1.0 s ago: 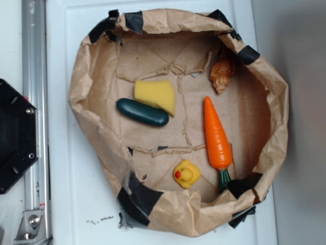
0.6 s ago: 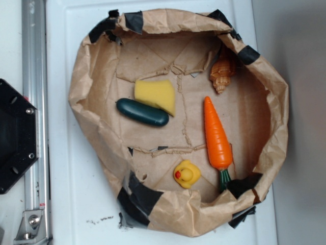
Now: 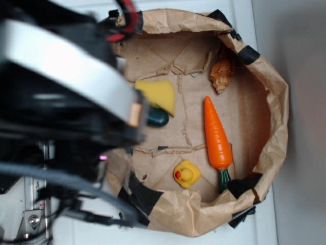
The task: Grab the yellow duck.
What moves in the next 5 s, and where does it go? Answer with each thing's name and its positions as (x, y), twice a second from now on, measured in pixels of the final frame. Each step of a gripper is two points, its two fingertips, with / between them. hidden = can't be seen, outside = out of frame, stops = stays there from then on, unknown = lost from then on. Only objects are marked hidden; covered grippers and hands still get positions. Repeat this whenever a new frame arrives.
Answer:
yellow rubber duck: (187, 174) (187, 174) (187, 174) (187, 174) hidden hidden hidden (184, 164) (186, 164) hidden hidden
orange toy carrot: (218, 142) (218, 142) (218, 142) (218, 142) (220, 142) (223, 141) (230, 140) (246, 136) (256, 138) (250, 136) (243, 135)
black robot gripper: (99, 135)/(104, 84) (151, 129)/(168, 94) (159, 136)/(176, 104) (165, 151)/(184, 125) (168, 162)/(190, 138) (171, 171)/(195, 148) (176, 173)/(201, 150) (187, 174)/(213, 152) (194, 175)/(219, 153) (173, 178)/(197, 156) (152, 181)/(176, 158)

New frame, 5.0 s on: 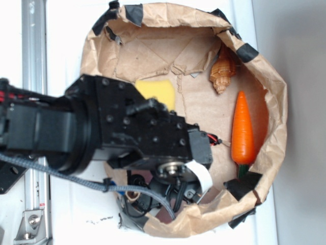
yellow rubber duck: hidden (167, 168) hidden hidden hidden hidden (169, 159) (167, 158) (167, 156) hidden hidden
black robot gripper: (152, 181)/(176, 158) (165, 179)/(190, 158) (172, 184)/(187, 158) (171, 183)/(187, 158) (168, 178)/(184, 152) (167, 172)/(182, 142) (167, 167)/(180, 138) (166, 167)/(178, 141) (166, 164)/(175, 147) (165, 161)/(173, 143) (171, 139)/(178, 119)

